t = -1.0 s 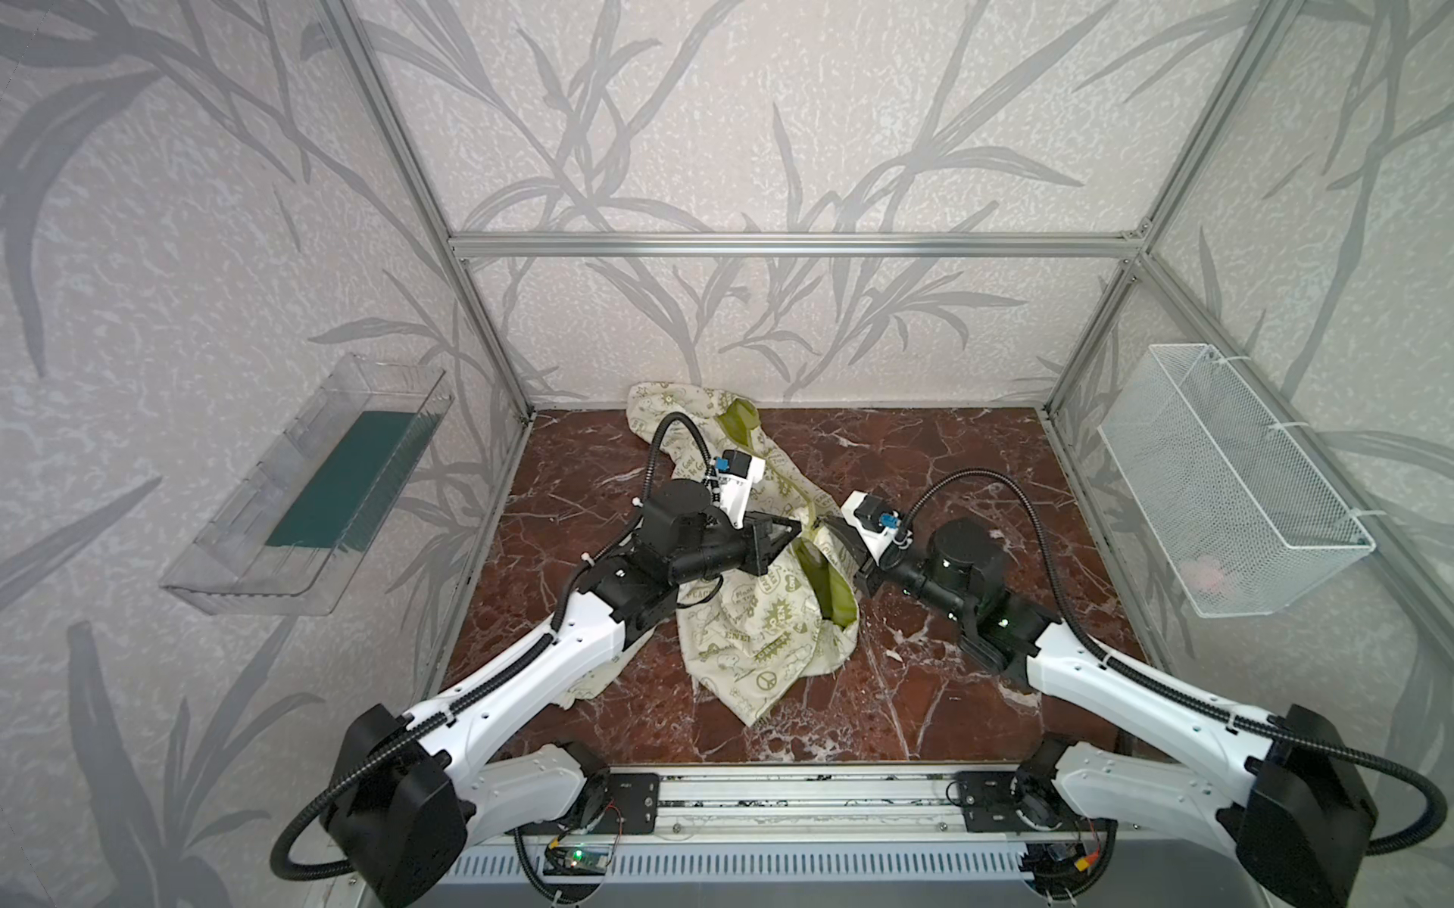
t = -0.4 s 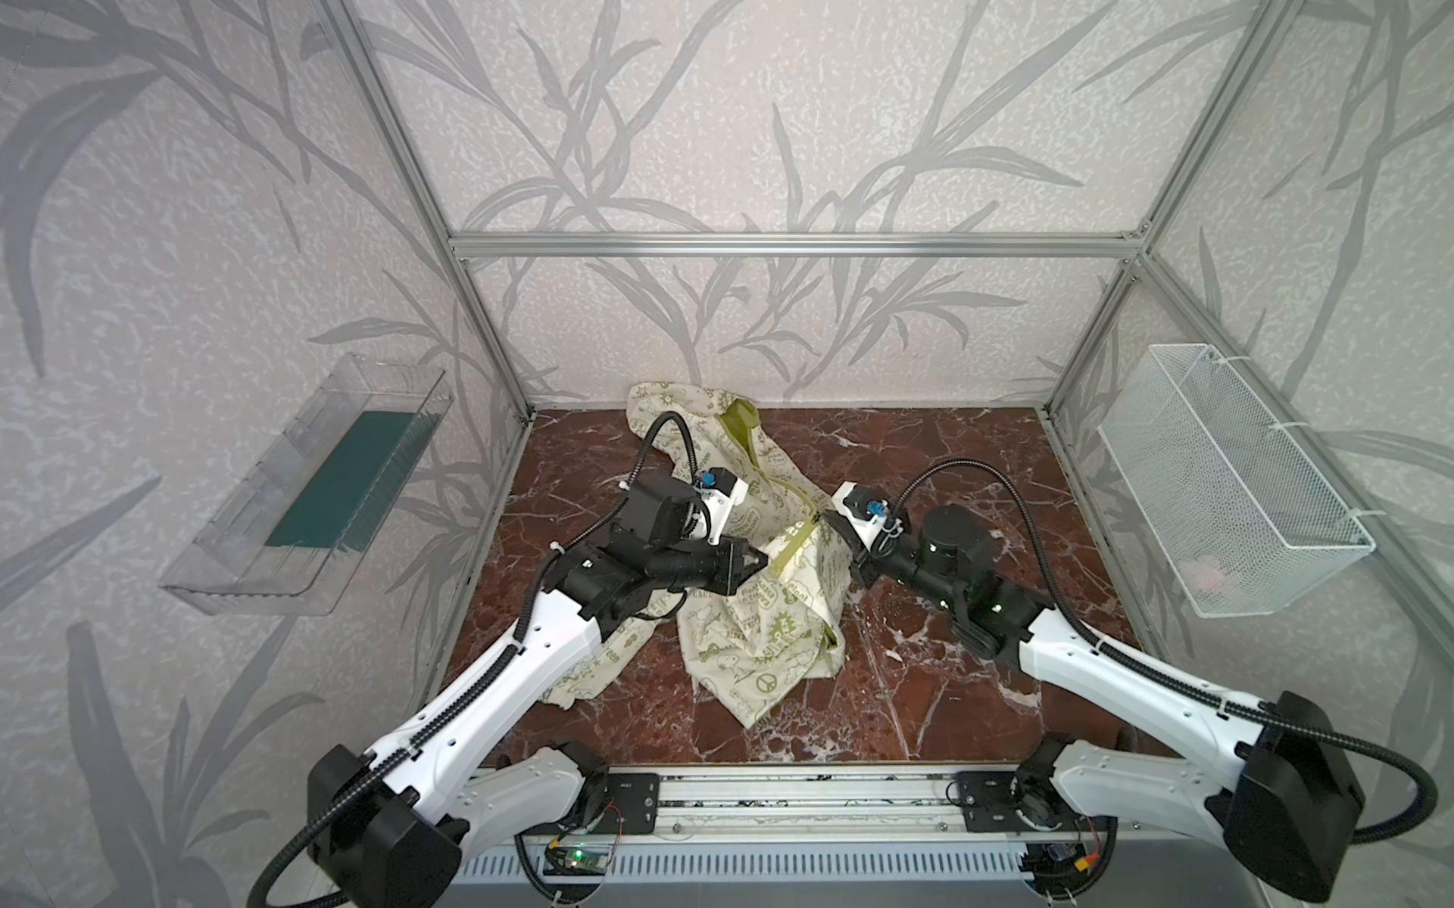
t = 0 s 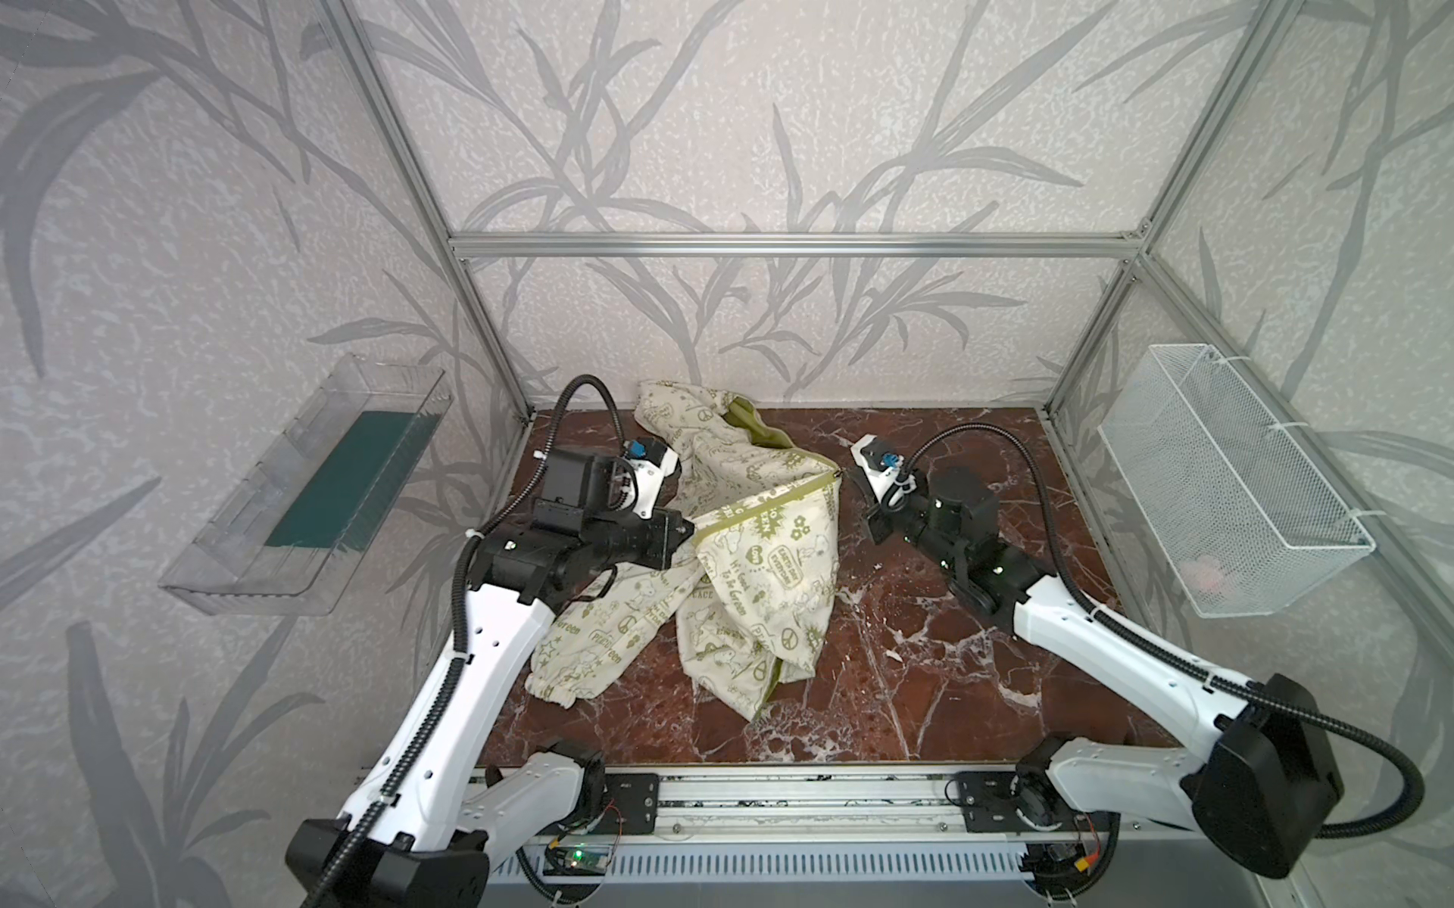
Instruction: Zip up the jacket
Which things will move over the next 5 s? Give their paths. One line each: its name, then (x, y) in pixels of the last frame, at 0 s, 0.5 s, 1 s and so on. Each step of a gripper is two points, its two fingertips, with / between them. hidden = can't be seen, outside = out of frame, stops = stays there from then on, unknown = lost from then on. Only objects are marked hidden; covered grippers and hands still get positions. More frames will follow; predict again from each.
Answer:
cream jacket with green print: (716, 552) (753, 521) (768, 508) (790, 508) (810, 529) (826, 545) stops
robot's left gripper: (691, 528)/(692, 528) (635, 431)/(635, 431) (592, 446)/(592, 447) (578, 449)/(579, 449) (598, 445)/(598, 445) (657, 554)/(657, 554) (625, 559)/(662, 562) (577, 516)/(635, 517) (568, 515)/(626, 512) (577, 535)/(631, 529) (578, 532)/(631, 527)
robot's right gripper: (851, 471)/(852, 470) (891, 402)/(893, 401) (926, 400)/(928, 399) (968, 401)/(970, 401) (986, 435)/(988, 435) (991, 594)/(993, 594) (986, 585)/(1034, 599) (980, 550)/(1044, 557) (954, 536)/(1013, 536) (934, 542)/(988, 536) (931, 529)/(985, 522)

